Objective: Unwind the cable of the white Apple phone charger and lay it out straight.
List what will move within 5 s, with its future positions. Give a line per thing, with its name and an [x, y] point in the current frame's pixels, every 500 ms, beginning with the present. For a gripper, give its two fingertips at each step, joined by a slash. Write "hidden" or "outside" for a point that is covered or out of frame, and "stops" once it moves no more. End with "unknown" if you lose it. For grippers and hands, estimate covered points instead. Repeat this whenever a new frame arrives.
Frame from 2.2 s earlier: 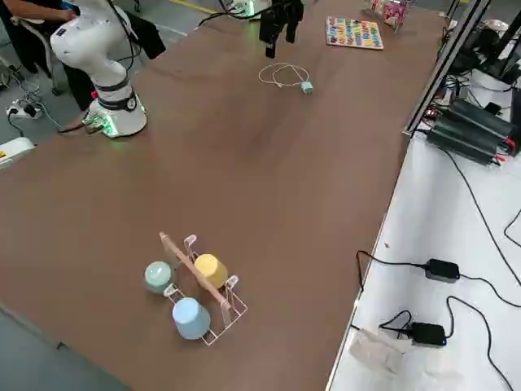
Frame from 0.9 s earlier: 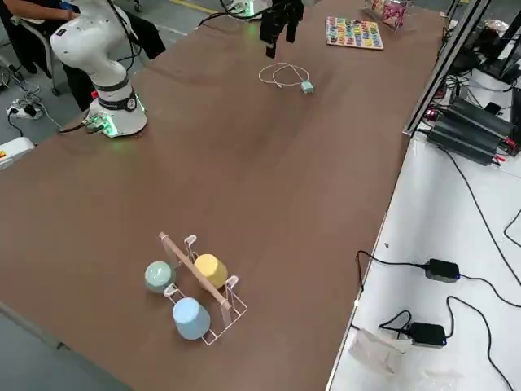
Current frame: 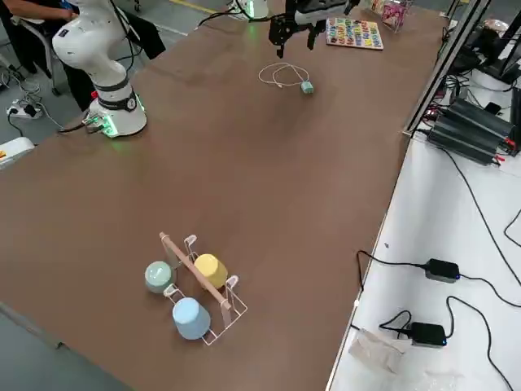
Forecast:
robot's left gripper: [332, 13]/[344, 14] [319, 41]/[331, 43] [307, 64]/[319, 65] [301, 66]/[312, 67] [301, 68]/[311, 69] [300, 69]/[308, 70] [300, 70]/[308, 71] [301, 71]/[306, 72] [302, 71]/[305, 72] [305, 71]/[305, 71] [306, 60]/[307, 61]
robot's right gripper: [281, 56]/[309, 49] [288, 60]/[316, 55] [289, 61]/[316, 57] [289, 62]/[316, 58] [289, 62]/[316, 59] [290, 60]/[316, 56] [294, 57]/[319, 53] [296, 60]/[320, 59] [298, 64]/[322, 64] stops

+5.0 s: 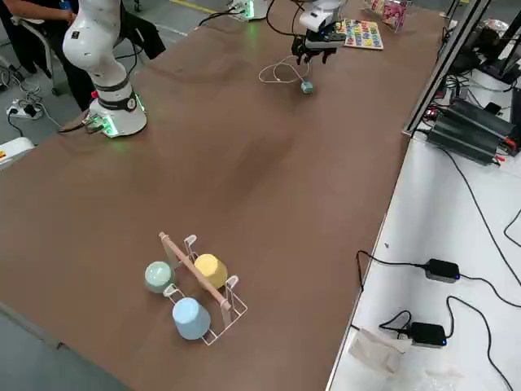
white phone charger with cable: [289, 76] [290, 75] [291, 75] [291, 75] [291, 74] [291, 74] [288, 70] [283, 65] [279, 60] stops
robot's left gripper: [306, 60]/[307, 61] [313, 40]/[313, 40] [309, 13]/[309, 13] [288, 2]/[289, 2] outside outside outside outside outside outside outside
robot's right gripper: [299, 63]/[322, 62] [298, 62]/[321, 61] [293, 67]/[314, 66] [291, 73]/[311, 72] [294, 72]/[313, 71] [295, 72]/[314, 70] [295, 73]/[314, 71] [297, 76]/[314, 73] [294, 79]/[311, 76] [299, 85]/[316, 81] [297, 89]/[314, 85]

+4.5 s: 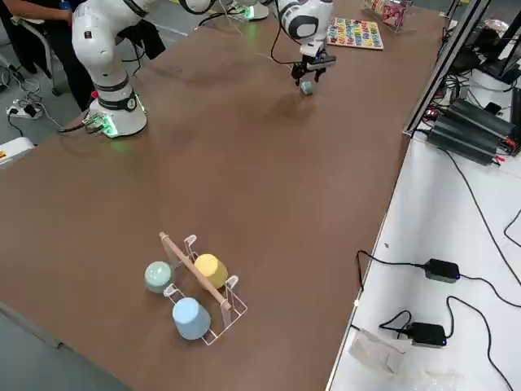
white phone charger with cable: [278, 59] [277, 59] [276, 59] [276, 59] [279, 61] [286, 64] [292, 68] [299, 73] [305, 79] [304, 82] [301, 84]
robot's right gripper: [299, 85]/[316, 81] [297, 89]/[314, 85] [300, 90]/[311, 88] [302, 91]/[310, 89] [306, 91]/[314, 88] [320, 95]/[328, 90] [327, 99]/[332, 93] [332, 106]/[337, 100] [336, 112]/[341, 105] [334, 115]/[338, 108] [332, 116]/[339, 106]

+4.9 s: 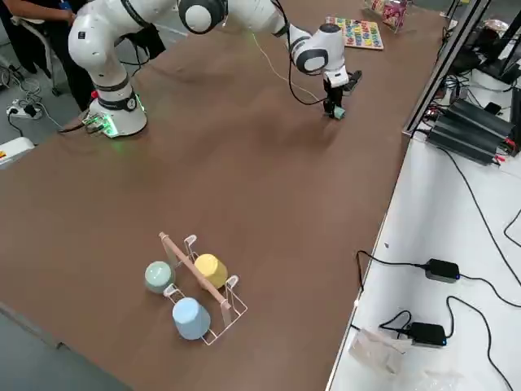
white phone charger with cable: [303, 84] [295, 84] [287, 85] stops
robot's right gripper: [333, 116]/[339, 106] [333, 115]/[343, 102] [341, 108]/[352, 95] [339, 114]/[346, 101] [338, 129]/[339, 115] [337, 130]/[339, 115] [311, 125]/[319, 107] [277, 111]/[291, 95] [272, 83]/[288, 68] [274, 59]/[290, 44] [274, 56]/[290, 41]

